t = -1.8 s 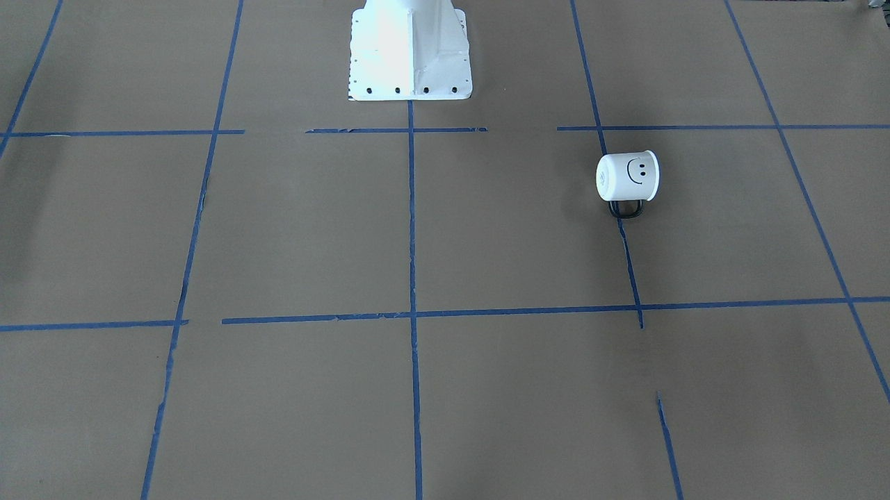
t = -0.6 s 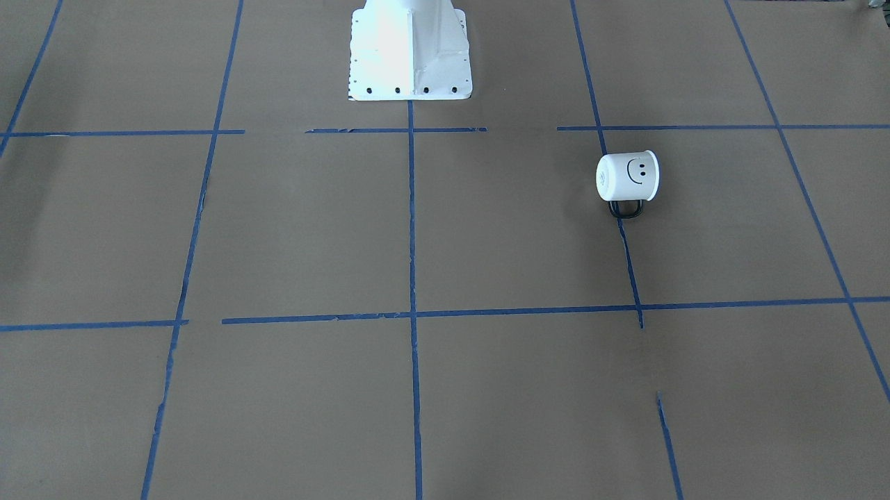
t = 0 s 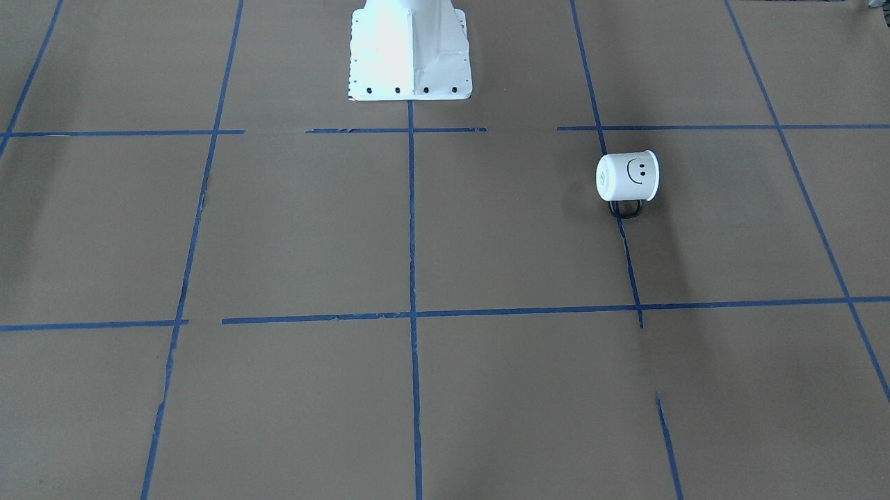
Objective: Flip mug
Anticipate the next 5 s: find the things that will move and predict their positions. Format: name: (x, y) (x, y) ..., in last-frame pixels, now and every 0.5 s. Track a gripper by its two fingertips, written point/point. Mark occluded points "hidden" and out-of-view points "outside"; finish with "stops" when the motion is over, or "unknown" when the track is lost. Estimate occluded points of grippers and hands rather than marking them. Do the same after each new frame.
robot's left gripper: outside outside (837, 220)/(812, 215) (762, 201)/(753, 192) (712, 190)/(709, 177) (675, 190)/(670, 177) (658, 181)/(653, 169) (647, 175)/(643, 163) (643, 177)/(638, 164) (642, 181)/(636, 170) (640, 183)/(635, 171)

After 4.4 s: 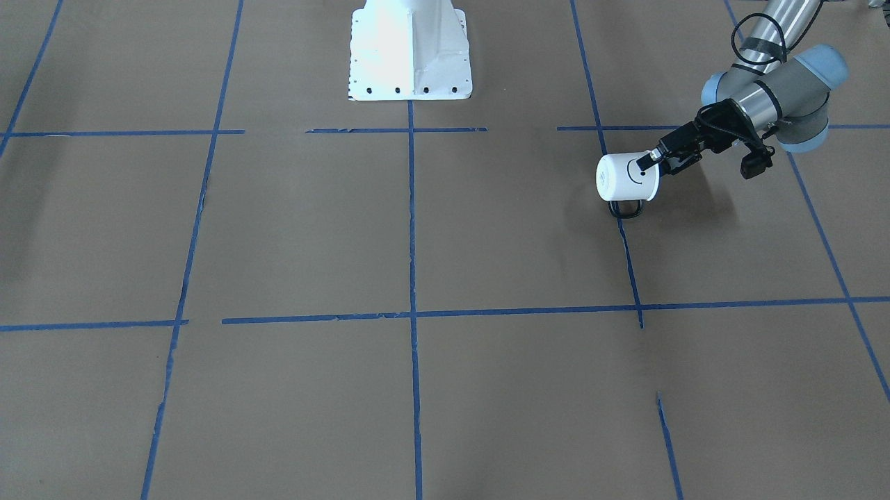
white smiley mug with black handle: (627, 179) (628, 178) (628, 177) (629, 177) (617, 182) (603, 188) (559, 205) (496, 228) (446, 236) (421, 217) (413, 213)
robot's left gripper: (643, 181)/(637, 168) (641, 182)/(635, 171) (637, 183)/(633, 174) (631, 177)/(630, 175) (637, 169)/(637, 168) (625, 179)/(626, 178) (545, 230)/(544, 231) (452, 252)/(450, 254) (396, 242)/(393, 245) (394, 226)/(391, 229) (400, 236)/(396, 239)

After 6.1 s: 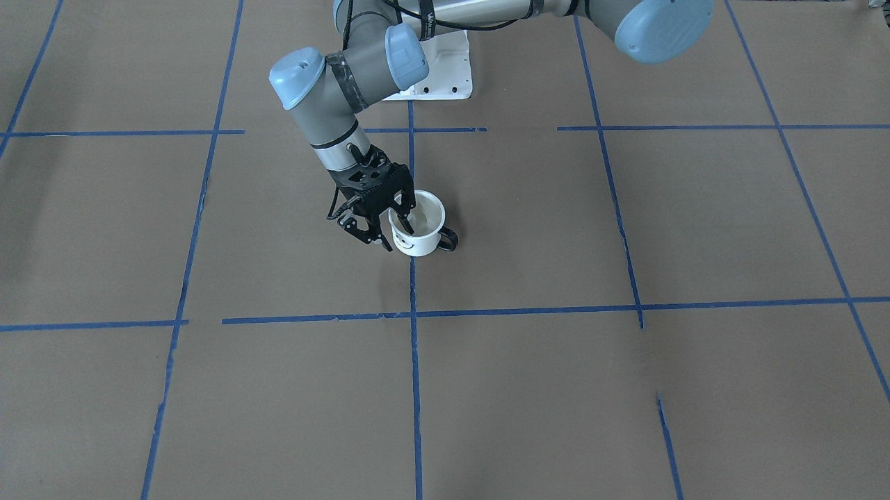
robot's left gripper: (408, 236)/(391, 249) (410, 201)/(366, 229) (475, 196)/(425, 221) (612, 227)/(555, 248) (812, 245)/(751, 251) outside outside outside outside outside outside

